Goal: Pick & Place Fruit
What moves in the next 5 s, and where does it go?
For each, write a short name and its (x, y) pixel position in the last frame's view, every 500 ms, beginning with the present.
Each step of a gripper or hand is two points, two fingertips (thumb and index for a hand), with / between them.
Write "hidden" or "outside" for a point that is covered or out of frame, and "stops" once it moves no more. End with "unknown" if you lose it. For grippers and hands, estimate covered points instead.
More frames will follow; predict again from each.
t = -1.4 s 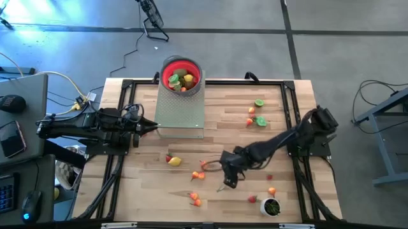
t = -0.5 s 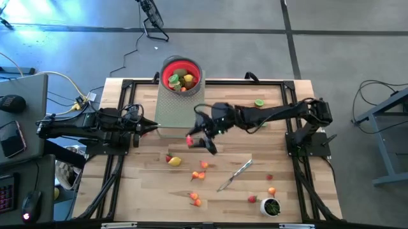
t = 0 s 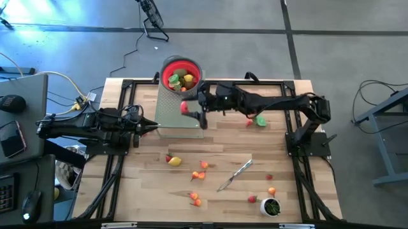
red apple half: (184, 107) (184, 98) (184, 88) stops
robot's right gripper: (182, 112)/(183, 100) (180, 91)/(182, 81) (185, 78)/(189, 68) (186, 80)/(191, 68) (214, 102)/(216, 94) (237, 108)/(240, 105) (250, 113)/(253, 112) (259, 118)/(262, 116) (260, 121)/(264, 117) (260, 125)/(266, 115) (257, 123)/(263, 114)

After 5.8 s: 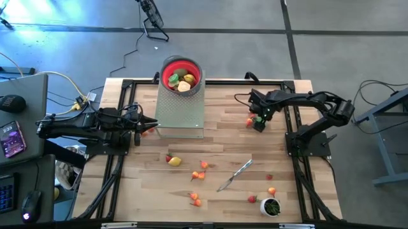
bright green toy fruit: (260, 120) (260, 120) (260, 119) (260, 119) (259, 114) (255, 106) (241, 96) (234, 95) (221, 88) (206, 84) (196, 79)
robot's right gripper: (258, 127)/(264, 118) (257, 126)/(263, 117) (258, 125)/(262, 118) (259, 124)/(263, 117) (259, 122)/(263, 115) (250, 110)/(255, 104) (236, 97)/(241, 90) (230, 101)/(235, 94) (215, 92)/(220, 84) (201, 88)/(206, 80) (190, 83)/(195, 75)

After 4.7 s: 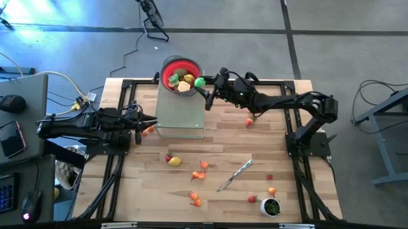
robot's right gripper: (195, 86)/(199, 77) (191, 81)/(196, 72) (190, 83)/(196, 73) (198, 84)/(203, 76) (220, 92)/(222, 89) (235, 99)/(235, 99) (250, 118)/(250, 118) (251, 128)/(251, 128) (251, 128)/(256, 127) (243, 130)/(256, 129) (243, 125)/(256, 126)

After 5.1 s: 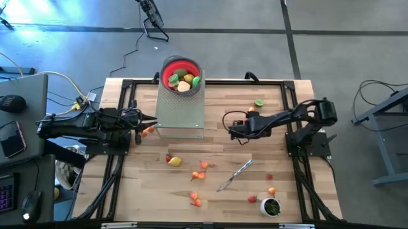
robot's right gripper: (244, 124)/(256, 125) (243, 119)/(255, 121) (244, 121)/(255, 123) (246, 121)/(254, 122) (247, 121)/(253, 122) (247, 122)/(252, 123) (243, 127)/(247, 128) (228, 118)/(232, 117) (235, 123)/(240, 123) (240, 131)/(244, 131) (237, 133)/(245, 133)

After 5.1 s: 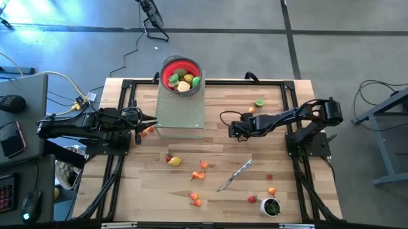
small orange-red fruit: hidden hidden hidden (218, 111) (217, 96) (216, 87) (208, 79) (200, 71) (194, 65) (193, 68) (189, 71)
human hand: outside outside outside outside outside outside outside outside (210, 222)/(213, 214) (212, 221)/(215, 214) (215, 226)/(219, 220)
robot's right gripper: (237, 134)/(244, 133) (238, 135)/(242, 135) (227, 130)/(230, 129) (214, 111)/(216, 109) (215, 96)/(217, 93) (211, 90)/(213, 87) (190, 87)/(192, 82) (187, 66)/(190, 62) (191, 69)/(193, 66) (191, 71)/(195, 66) (195, 70)/(199, 65)

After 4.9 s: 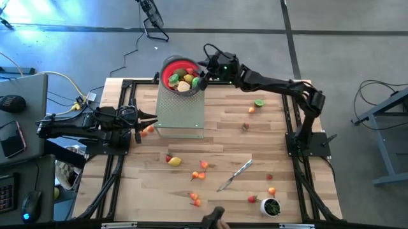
robot's right gripper: (194, 69)/(198, 64) (200, 80)/(201, 79) (207, 97)/(207, 97) (230, 106)/(230, 106) (246, 118)/(246, 118) (245, 129)/(245, 129) (245, 128)/(245, 127) (243, 134)/(244, 127) stops

